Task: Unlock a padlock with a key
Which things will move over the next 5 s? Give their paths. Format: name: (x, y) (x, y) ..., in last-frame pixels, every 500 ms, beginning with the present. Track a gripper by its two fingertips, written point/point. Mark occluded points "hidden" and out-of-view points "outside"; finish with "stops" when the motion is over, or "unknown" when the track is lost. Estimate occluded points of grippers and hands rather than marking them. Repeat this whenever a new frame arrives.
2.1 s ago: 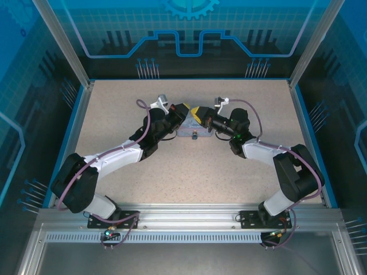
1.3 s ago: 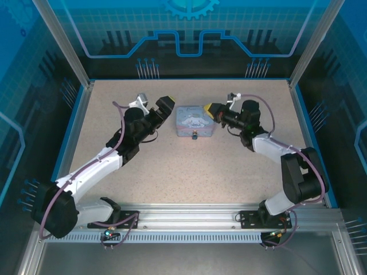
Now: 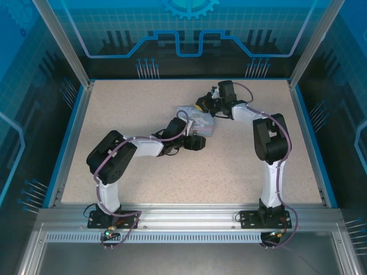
small padlock: (194, 135) (194, 133) (196, 133) (197, 132) (197, 132) (198, 131) (199, 131) (200, 130) hidden hidden (193, 136)
small silver key: (193, 105) (193, 107) (192, 108) (192, 109) (192, 109) (192, 109) (192, 109) (192, 109) (190, 113) (188, 116) (188, 117)
robot's left gripper: (188, 135)/(203, 139) (191, 132)/(206, 137) (195, 130)/(207, 133) (196, 131)/(207, 132) (198, 132)/(206, 133) (199, 131)/(205, 131) (200, 132)/(204, 132) (202, 132)/(202, 132) (196, 132)/(203, 131) (185, 136)/(194, 136) (187, 136)/(196, 139)
robot's right gripper: (197, 103)/(197, 103) (197, 105)/(197, 105) (196, 107)/(196, 107) (196, 108)/(196, 108) (196, 108)/(196, 108) (196, 108)/(196, 108) (195, 108)/(195, 108) (195, 108)/(195, 108) (195, 111)/(195, 111) (191, 116)/(191, 116) (191, 115)/(191, 115)

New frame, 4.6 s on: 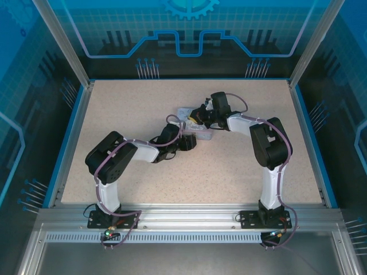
small silver key: (188, 117) (188, 117) (188, 116) (189, 116) (189, 116) (189, 116) (188, 115) (195, 108) (205, 104) (205, 115) (205, 125)
robot's left gripper: (185, 137)/(194, 138) (188, 135)/(197, 138) (191, 133)/(200, 135) (198, 134)/(207, 136) (199, 133)/(205, 134) (199, 133)/(202, 133) (200, 133)/(201, 133) (197, 131)/(198, 131) (195, 129)/(196, 128) (195, 122)/(196, 121) (197, 120)/(197, 119)
robot's right gripper: (191, 116)/(191, 116) (191, 115)/(191, 115) (192, 115)/(192, 115) (192, 115)/(192, 115) (192, 114)/(192, 114) (192, 114)/(192, 114) (192, 115)/(192, 115) (200, 103)/(200, 103) (211, 110)/(211, 110) (209, 132)/(209, 132) (210, 128)/(210, 128)

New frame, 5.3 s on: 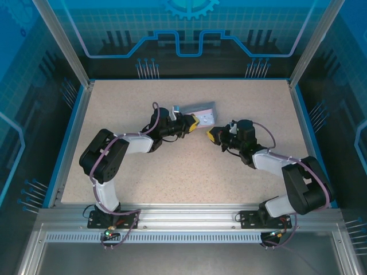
blue and pink tin box: (198, 116) (198, 117) (198, 117) (198, 117) (198, 117) (199, 116) (199, 117) (197, 120) (194, 123) stops
small padlock: (197, 123) (198, 123) (198, 124) (198, 124) (198, 124) (199, 123) (199, 124) (198, 126) (196, 130) (194, 132) (194, 132)
small silver key: (205, 132) (204, 130) (203, 128) (202, 126) (202, 126) (202, 125) (203, 126) (203, 129) (202, 132) (201, 134) (199, 133)
robot's left gripper: (197, 119)/(198, 118) (197, 119)/(198, 118) (198, 120)/(198, 119) (198, 120)/(199, 119) (198, 120)/(199, 119) (199, 119)/(199, 118) (199, 119)/(199, 118) (194, 123)/(195, 122) (194, 128)/(195, 127) stops

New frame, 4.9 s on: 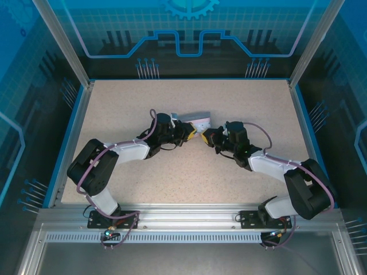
blue and pink tin box: (193, 125) (193, 125) (191, 124) (190, 123) (189, 123) (188, 122) (187, 122) (185, 121) (183, 119) stops
small padlock: (194, 132) (194, 132) (193, 132) (192, 131) (191, 131) (191, 130) (190, 130) (189, 129) (187, 128) stops
small silver key: (200, 133) (199, 133) (197, 133) (196, 132) (196, 132) (195, 131) (195, 130) (193, 130) (191, 128) stops
robot's left gripper: (195, 128)/(195, 127) (195, 128)/(195, 127) (194, 128)/(195, 126) (192, 126)/(193, 125) (191, 126)/(192, 124) (191, 125)/(191, 123) (191, 125)/(191, 124) (188, 124)/(189, 123) (188, 124)/(188, 123) (187, 123)/(187, 121) (185, 121)/(186, 120)
robot's right gripper: (204, 131)/(204, 131) (204, 131)/(204, 131) (203, 131)/(203, 131) (200, 130)/(200, 130) (200, 129)/(200, 129) (199, 129)/(199, 129) (199, 129)/(199, 129) (196, 127)/(196, 127) (195, 128)/(195, 128) (195, 125)/(195, 125) (193, 124)/(193, 124)

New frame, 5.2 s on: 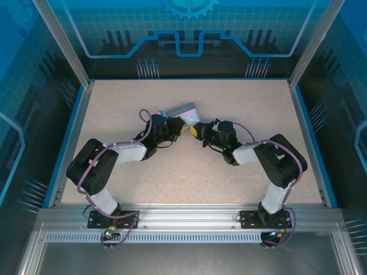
blue and pink tin box: (180, 118) (183, 119) (183, 118) (184, 120) (188, 124) (188, 124) (188, 124) (188, 124) (189, 123) (187, 120) (187, 118)
small padlock: (185, 125) (187, 127) (187, 126) (187, 128) (190, 132) stops
small silver key: (188, 126) (191, 128) (191, 127) (191, 129) (194, 133) (194, 134) (194, 133) stops
robot's left gripper: (185, 121)/(185, 120) (187, 123)/(188, 121) (187, 123)/(188, 121) (187, 122)/(188, 121) (190, 128)/(190, 127) stops
robot's right gripper: (193, 124)/(193, 124) (196, 126)/(196, 126) (195, 125)/(195, 125) (196, 126)/(196, 126) (200, 131)/(200, 131) (199, 132)/(199, 132) (198, 132)/(198, 132) (199, 131)/(199, 131) (199, 130)/(199, 130) (196, 128)/(196, 128) (195, 126)/(196, 130)

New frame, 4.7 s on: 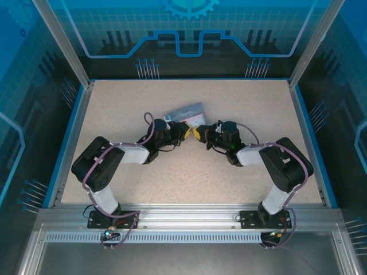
small padlock: (190, 129) (191, 130) (192, 132) (192, 133) (192, 133) (192, 133) (192, 133) (192, 132) (192, 133) (189, 140) (188, 144)
small silver key: (192, 129) (194, 131) (195, 133) hidden hidden hidden hidden hidden hidden hidden (193, 143)
robot's left gripper: (190, 126)/(191, 125) (191, 127)/(192, 125) (192, 129)/(192, 127) (192, 129)/(193, 128) (193, 130)/(194, 128) (194, 129)/(195, 128) (193, 129)/(194, 127) (194, 127)/(194, 125) (192, 129)/(193, 128) (185, 145)/(192, 139) (179, 141)/(190, 133)
robot's right gripper: (195, 127)/(195, 127) (196, 124)/(198, 135) (202, 119)/(209, 129) (197, 130)/(203, 128) (198, 135)/(205, 132) (195, 135)/(202, 132) (197, 133)/(198, 133) (196, 132)/(196, 132) (197, 129)/(206, 130) (193, 132)/(202, 135) (192, 123)/(201, 126)

